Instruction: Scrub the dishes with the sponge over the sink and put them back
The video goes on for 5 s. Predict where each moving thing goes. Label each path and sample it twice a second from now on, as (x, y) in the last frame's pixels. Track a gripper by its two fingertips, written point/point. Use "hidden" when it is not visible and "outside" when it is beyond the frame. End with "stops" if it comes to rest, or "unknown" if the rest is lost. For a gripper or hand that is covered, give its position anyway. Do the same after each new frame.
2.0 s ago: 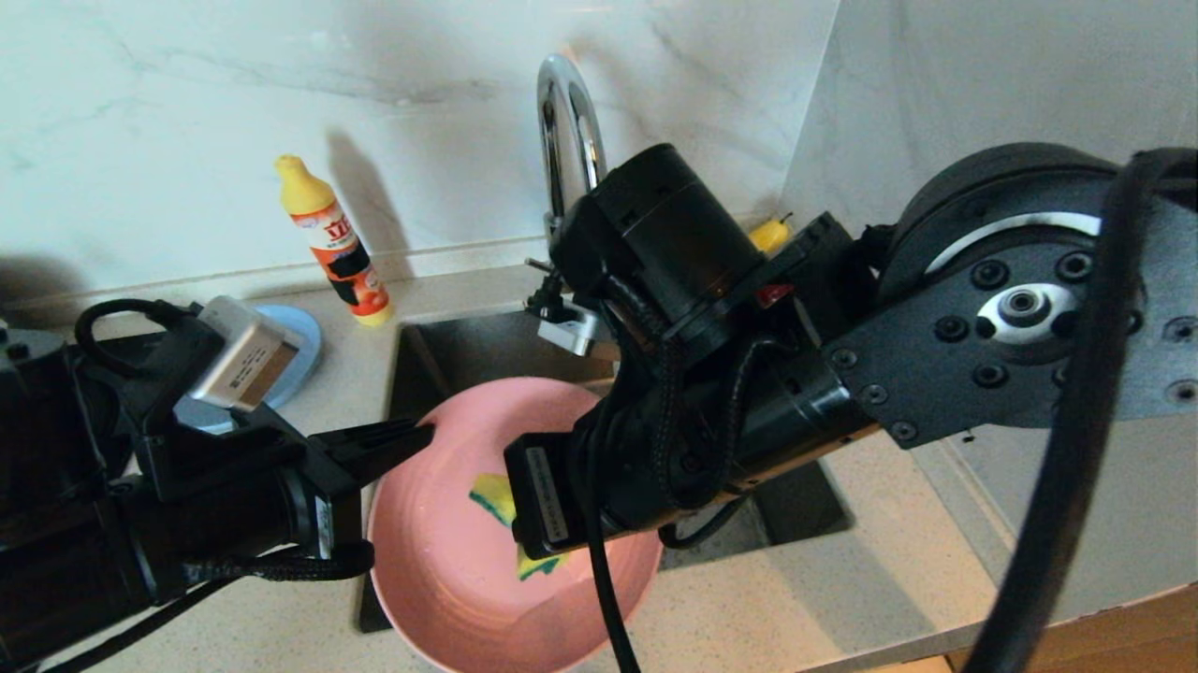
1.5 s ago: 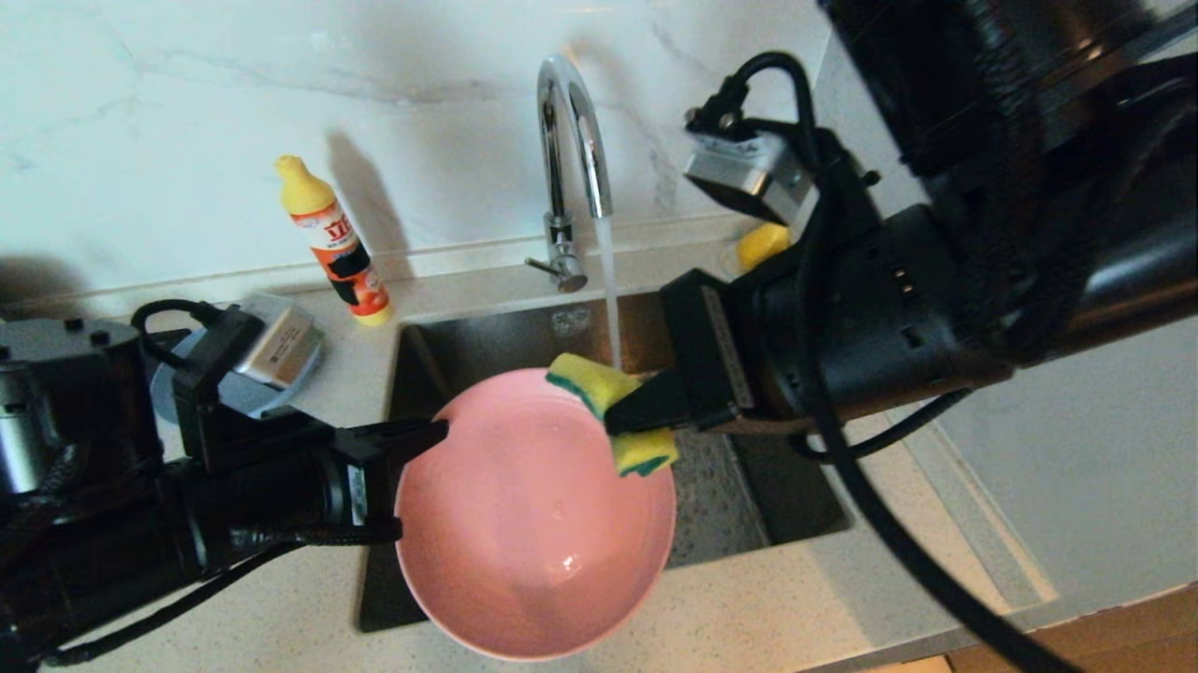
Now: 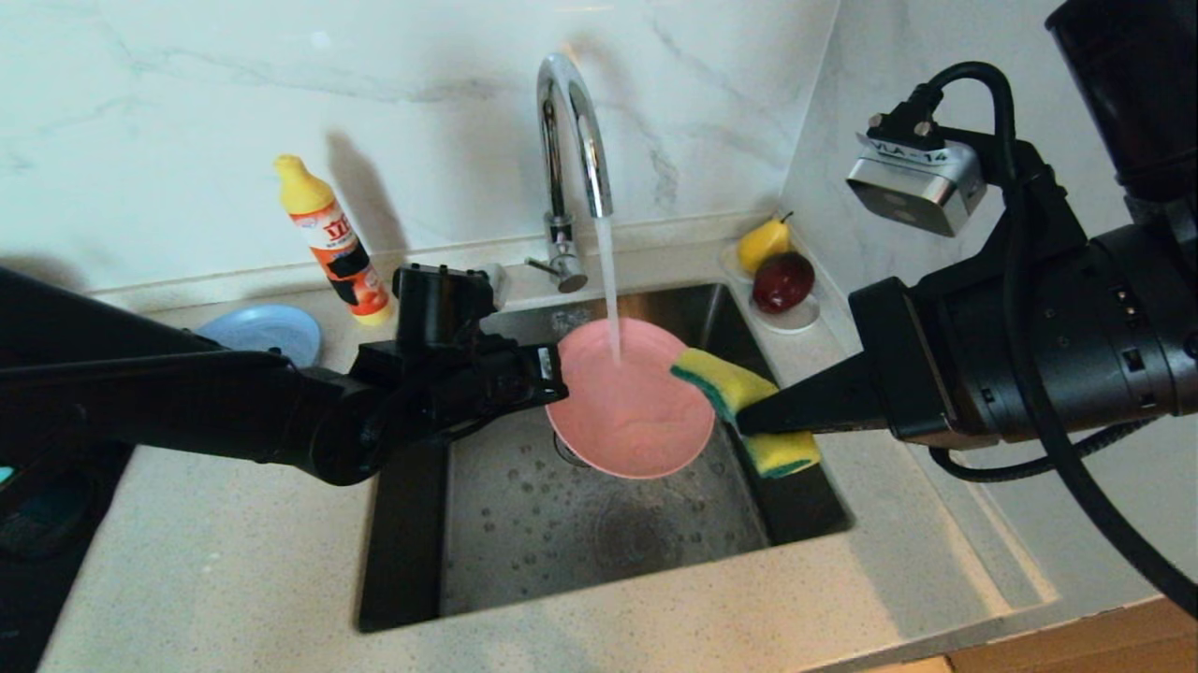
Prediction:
pink plate: (629, 398) (621, 409) (566, 403) (496, 378) (431, 348) (391, 352) (368, 376) (298, 427) (207, 490) (165, 528) (178, 527)
yellow and green sponge: (749, 411) (756, 407) (763, 405) (767, 411) (770, 423) (772, 432) (773, 440) (775, 450) (780, 457) (781, 463) (772, 465)
robot's left gripper: (549, 361)/(550, 361) (553, 372)/(554, 372) (498, 359)/(499, 360) (399, 312)/(400, 313) (311, 277)/(313, 277) (282, 286)/(284, 287) (276, 324)/(277, 324) (173, 393)/(175, 393) (57, 475)/(58, 474) (14, 536)/(16, 535) (47, 543)/(49, 542)
robot's right gripper: (738, 434)/(741, 435) (747, 429)/(749, 429) (753, 420)/(754, 421) (762, 434)/(764, 434) (763, 449)/(765, 449) (763, 451)/(765, 451) (764, 456)/(766, 456) (767, 468)/(769, 468) (775, 476)/(777, 476) (774, 485)/(776, 485) (764, 485)/(766, 485)

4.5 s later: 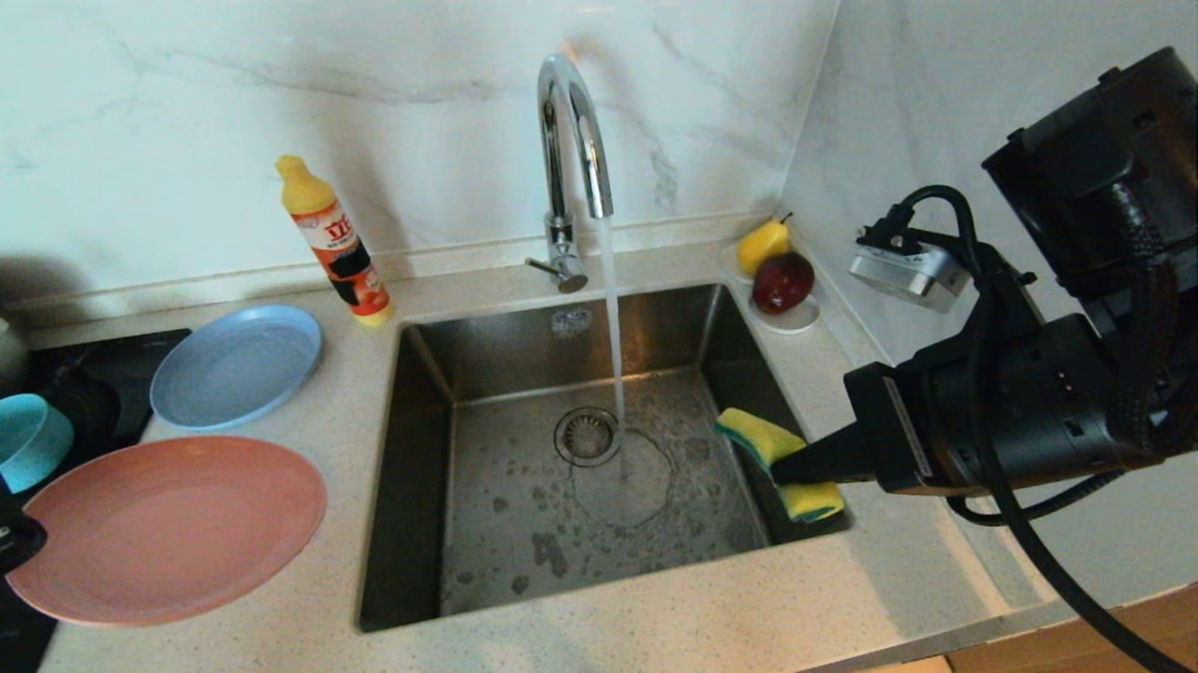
pink plate: (165, 529) (179, 527) (168, 514) (174, 514) (167, 499) (174, 517) (181, 527) stops
yellow and green sponge: (781, 464) (772, 465) (770, 470) (771, 469) (773, 471) (780, 476) (780, 478) (782, 478) (790, 475) (806, 471) (815, 471)
robot's left gripper: (15, 536)/(17, 535) (47, 544)/(49, 543) (37, 534)/(39, 533) (47, 541)/(49, 540) (39, 521)/(40, 520) (46, 542)/(51, 539) outside/(68, 498) (19, 394)/(64, 377) (206, 256)/(207, 256) (47, 245)/(49, 245) outside
robot's right gripper: (773, 485)/(775, 485) (764, 485)/(766, 485) (763, 491)/(765, 491) (764, 490)/(766, 491) (767, 491)/(769, 491) (773, 498)/(775, 498) (772, 504)/(774, 504) (773, 496)/(774, 496) (783, 494)/(785, 495) (801, 493)/(803, 494) (809, 493)/(811, 494)

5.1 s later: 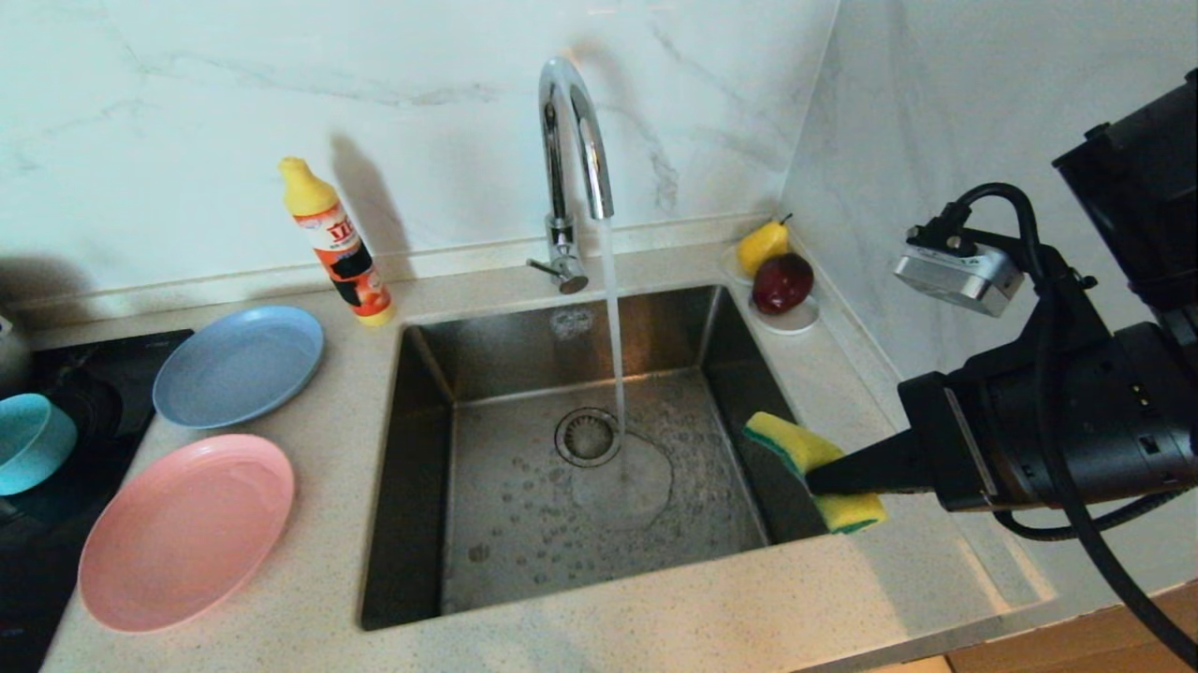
yellow and green sponge: (816, 471) (827, 471) (852, 470) (887, 479) (914, 522) (930, 549) (922, 549) (914, 548) (904, 537) (892, 513) (889, 503)
robot's right gripper: (810, 494)/(812, 494) (817, 491)/(819, 492) (839, 494)/(841, 494) (893, 492)/(895, 492) (937, 541)/(939, 541) (936, 581)/(938, 580) (907, 587)/(909, 586) (905, 578)/(907, 577) (899, 551)/(901, 550) (886, 518)/(888, 518) (882, 514)/(890, 513)

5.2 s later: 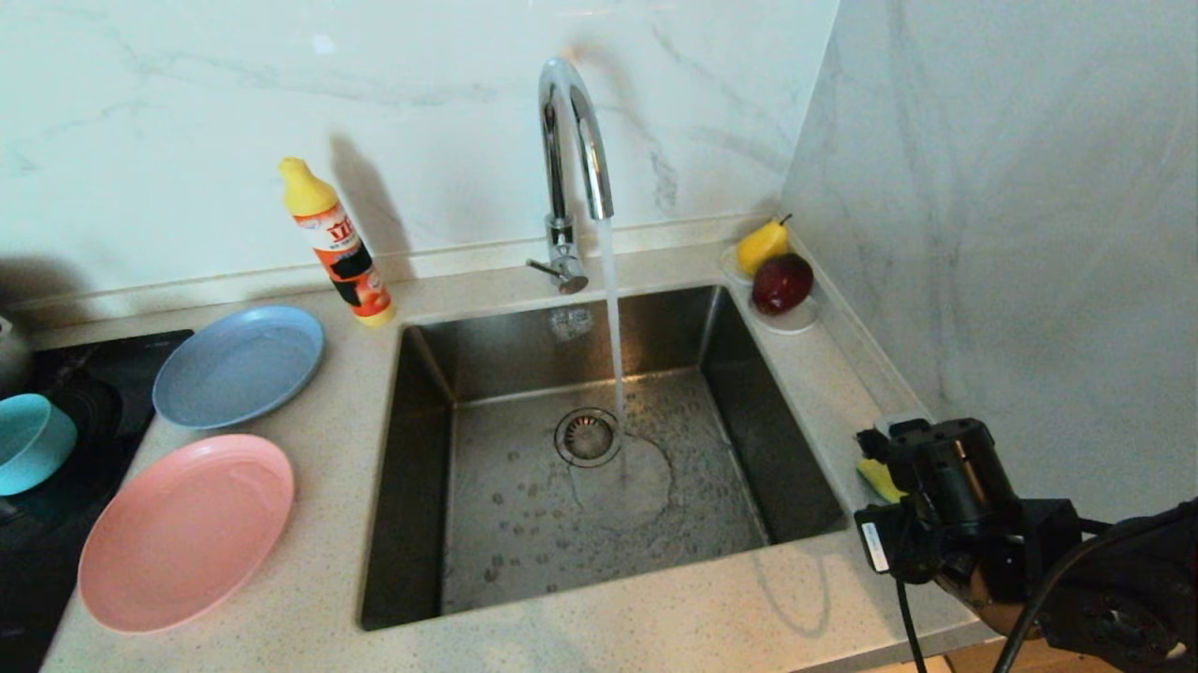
robot's right gripper: (867, 515)/(902, 507) (839, 507)/(914, 493) (822, 501)/(912, 494) (802, 500)/(897, 503) (801, 496)/(899, 499) (799, 501)/(900, 502) (798, 509)/(898, 512) (801, 476)/(903, 484) (807, 453)/(917, 452) (790, 430)/(909, 408) (820, 401)/(932, 338)

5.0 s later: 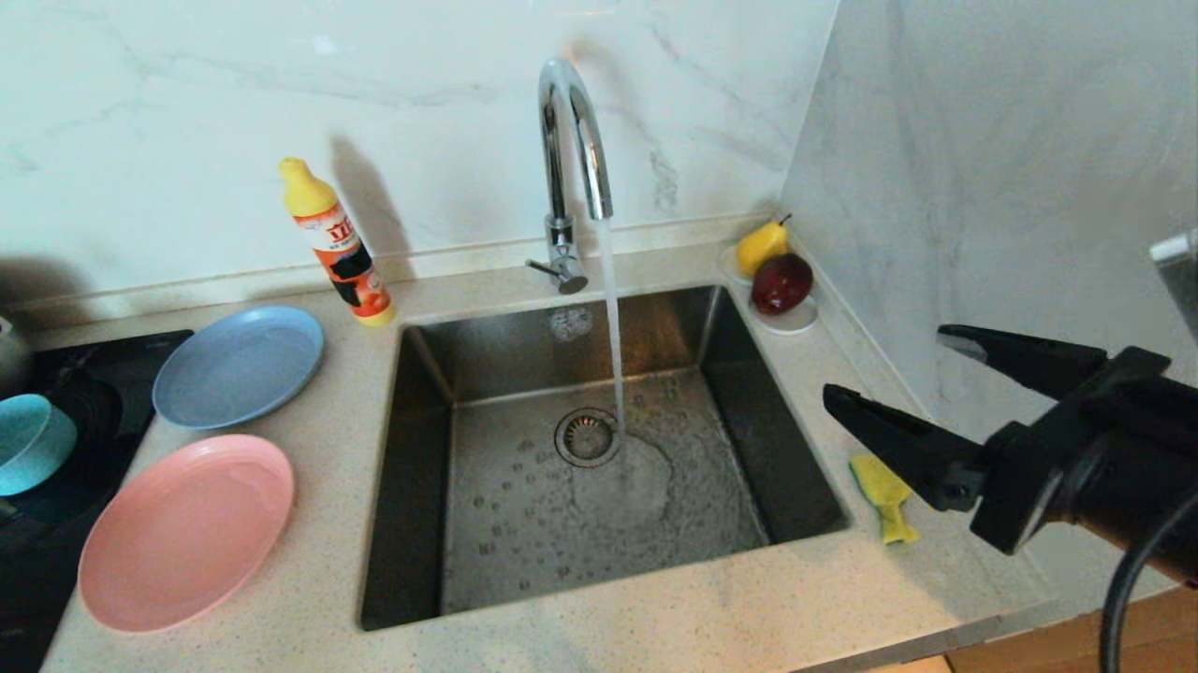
robot's right gripper: (820, 401)/(932, 338) (866, 396)/(980, 338) (929, 430)/(942, 416) (1047, 502)/(1048, 500) outside/(1130, 671) outside outside outside stops

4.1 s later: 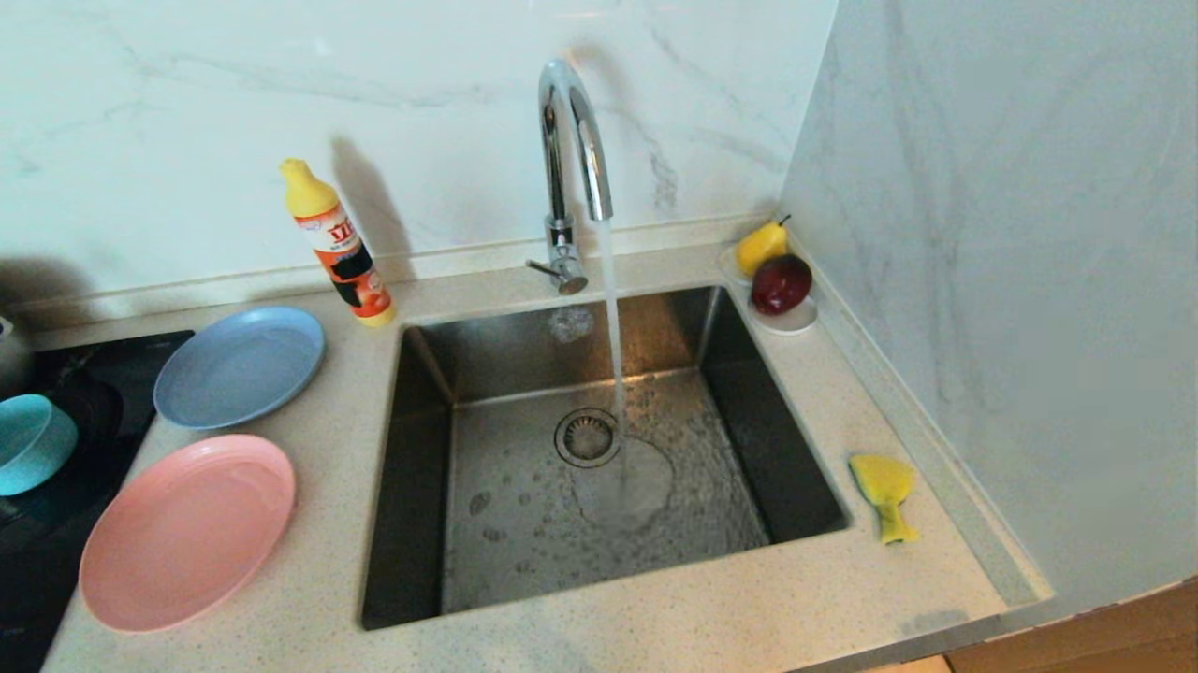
robot's left gripper: outside outside outside outside (297, 387)/(298, 386) (438, 397)/(438, 397) (477, 389)/(477, 389) (504, 359)/(505, 359) (516, 336)/(516, 336) (521, 310)/(522, 310) (523, 282)/(523, 281)

